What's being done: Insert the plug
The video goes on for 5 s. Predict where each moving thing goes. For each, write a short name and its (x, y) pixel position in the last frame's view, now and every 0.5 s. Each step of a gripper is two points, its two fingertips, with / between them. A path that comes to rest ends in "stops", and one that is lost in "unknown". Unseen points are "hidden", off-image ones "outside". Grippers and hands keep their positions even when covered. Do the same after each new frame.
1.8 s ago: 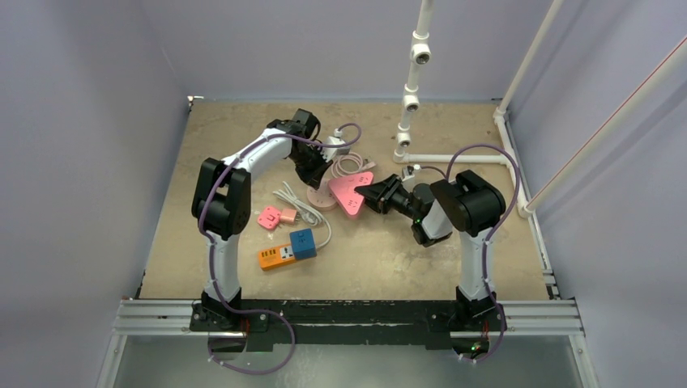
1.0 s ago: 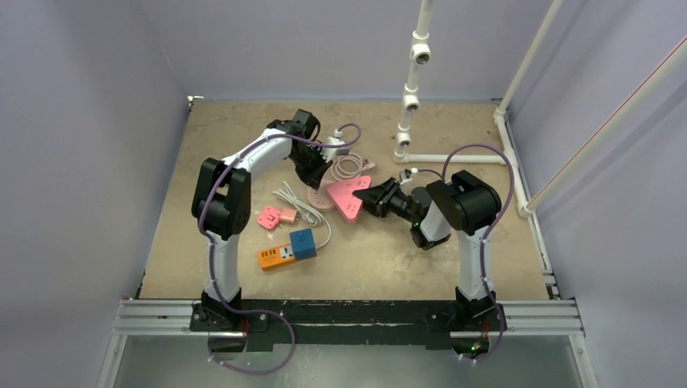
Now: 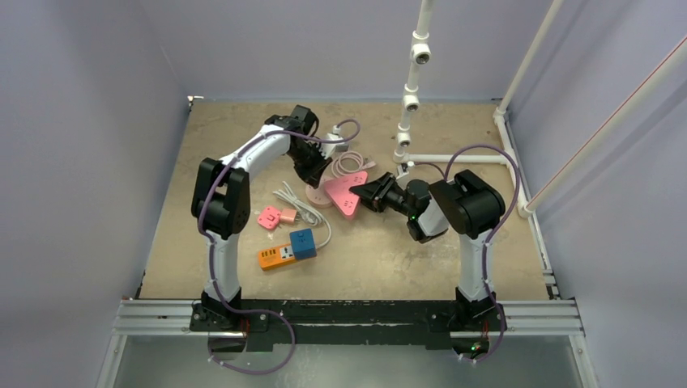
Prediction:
robot's left gripper: (317, 185)/(318, 187) (328, 177)/(329, 179) (325, 186)/(326, 188) (325, 186)/(326, 187) (329, 182)/(331, 184) (328, 186)/(329, 187) (328, 184)/(331, 187) (318, 158)/(326, 165) (302, 149)/(311, 156) stops
robot's right gripper: (351, 188)/(353, 193) (352, 188)/(353, 192) (352, 189)/(354, 194) (352, 189)/(354, 193) (352, 187)/(354, 192) (351, 186)/(357, 197) (356, 175)/(369, 188) (393, 156)/(412, 174) (415, 182)/(434, 203) (427, 182)/(447, 205) (429, 198)/(449, 215)

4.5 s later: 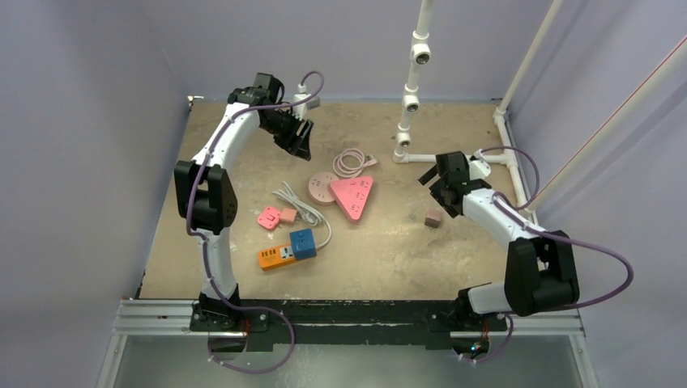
small dusty pink plug: (433, 219) (433, 219) (430, 219) (412, 216) (404, 213) (395, 202) (356, 150) (320, 105) (311, 102) (312, 105) (312, 113)
robot's left gripper: (302, 151)/(311, 158) (301, 150)/(310, 157) (301, 150)/(309, 158) (300, 149)/(308, 157) (299, 149)/(307, 157) (300, 154)/(308, 161) (308, 151)/(321, 167) (310, 104)/(327, 127) (311, 100)/(323, 118) (314, 107)/(319, 115) (310, 116)/(314, 126)
robot's right gripper: (427, 182)/(448, 205) (428, 198)/(449, 215) (423, 202)/(442, 216) (407, 206)/(424, 216) (397, 209)/(413, 218) (398, 203)/(410, 211) (370, 129)/(381, 135) (315, 110)/(324, 114) (306, 107)/(313, 111) (307, 111)/(312, 113) (309, 124)/(320, 125)

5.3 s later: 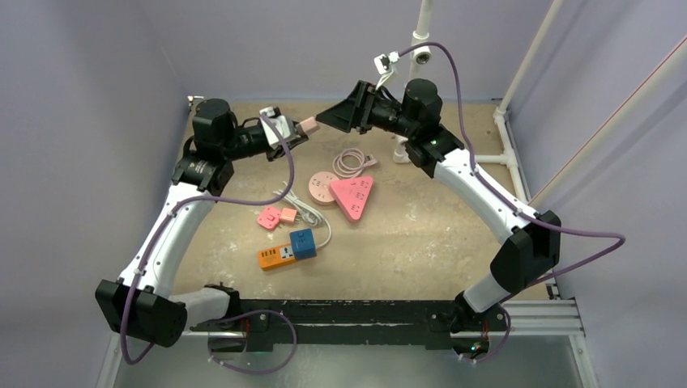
small dusty pink plug: (309, 125) (302, 126) (302, 135) (301, 137) (299, 137) (298, 137) (298, 133) (302, 127) (323, 111) hidden hidden
robot's left gripper: (304, 126)/(308, 136) (295, 120)/(298, 131) (302, 132)/(305, 143) (299, 136)/(303, 147) (297, 134)/(301, 144) (296, 132)/(300, 143) (296, 127)/(300, 138) (293, 119)/(306, 154) (277, 133)/(298, 159) (275, 145)/(296, 166) (284, 158)/(300, 169)
robot's right gripper: (317, 117)/(328, 116) (312, 122)/(323, 123) (312, 131)/(318, 124) (308, 130)/(317, 121) (297, 130)/(307, 125) (299, 132)/(309, 129) (298, 134)/(308, 130) (301, 131)/(308, 129) (326, 119)/(337, 116) (315, 159)/(325, 154) (320, 175)/(328, 167)

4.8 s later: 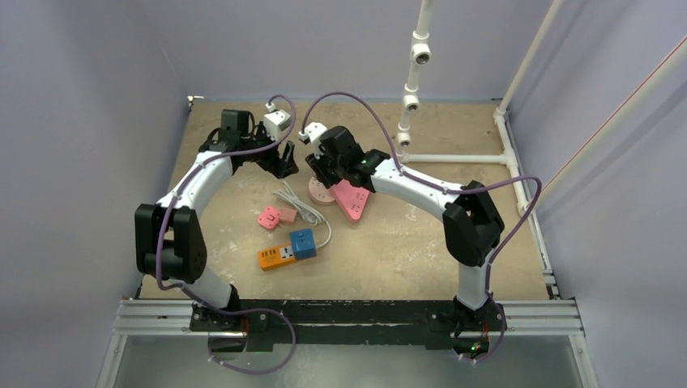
robot's left gripper: (281, 155)/(298, 169) (290, 161)/(302, 167) (300, 161)/(305, 164) (307, 168)/(312, 172) (300, 166)/(309, 171) (304, 170)/(309, 173) (307, 175)/(311, 177) (308, 175)/(311, 177) (309, 177)/(312, 178) stops

